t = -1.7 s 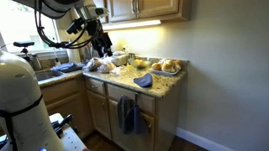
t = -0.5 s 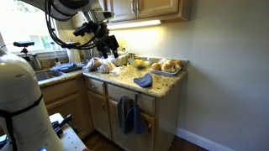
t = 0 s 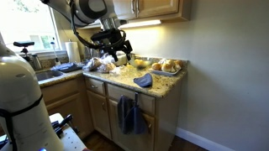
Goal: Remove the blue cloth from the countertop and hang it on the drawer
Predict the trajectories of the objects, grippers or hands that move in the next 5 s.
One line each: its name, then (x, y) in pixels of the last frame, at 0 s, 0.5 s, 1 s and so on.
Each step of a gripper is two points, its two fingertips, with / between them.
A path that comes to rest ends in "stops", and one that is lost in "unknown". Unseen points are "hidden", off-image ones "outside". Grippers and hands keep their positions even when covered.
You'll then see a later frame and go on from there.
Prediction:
gripper: (129, 60)/(118, 61) (133, 59)/(121, 60) (133, 59)/(121, 60) (139, 58)/(125, 60) (143, 61)/(130, 62) (145, 63)/(132, 65) (145, 63)/(132, 65) (146, 66)/(134, 67) (150, 66)/(139, 67) (152, 67)/(141, 68) (151, 68)/(140, 70)

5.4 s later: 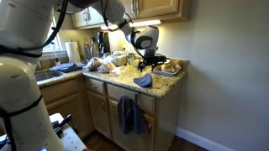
blue cloth: (144, 81) (144, 81) (144, 81) (144, 81) (144, 81) (144, 81) (144, 81) (141, 83) (139, 84) (139, 84) (129, 87)
gripper: (152, 71)/(142, 72) (154, 72)/(145, 73) (154, 74)/(145, 76) (153, 76)/(146, 77) (150, 76)/(148, 77) (150, 75)/(149, 75) (148, 71)/(147, 71) (143, 72)/(142, 72) (141, 72)/(140, 72) (139, 73)/(138, 73) (130, 72)/(128, 71)

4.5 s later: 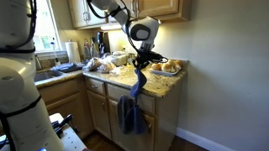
blue cloth: (139, 84) (129, 87) (120, 91) (123, 98) (123, 102) (122, 104) (119, 112) (122, 119) (126, 118) (128, 118) (129, 119)
gripper: (139, 72)/(138, 72) (129, 72)/(128, 71) (120, 76)/(119, 75) (127, 83)/(125, 83) (125, 86)/(124, 86) (125, 88)/(124, 87) (123, 97)/(121, 96) (124, 104)/(123, 104) (129, 102)/(127, 101) (131, 103)/(129, 102) (132, 104)/(130, 103)

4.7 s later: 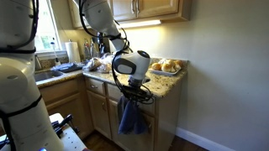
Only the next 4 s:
blue cloth: (128, 119) (130, 120) (132, 121) (133, 123) (133, 124) (132, 121) stops
gripper: (131, 103)/(129, 103) (133, 105)/(132, 104) (136, 108)/(134, 107) (133, 109)/(132, 109) (132, 111)/(131, 110) (135, 111)/(130, 109) (138, 112)/(127, 109) (136, 113)/(124, 108) (136, 107)/(124, 101)

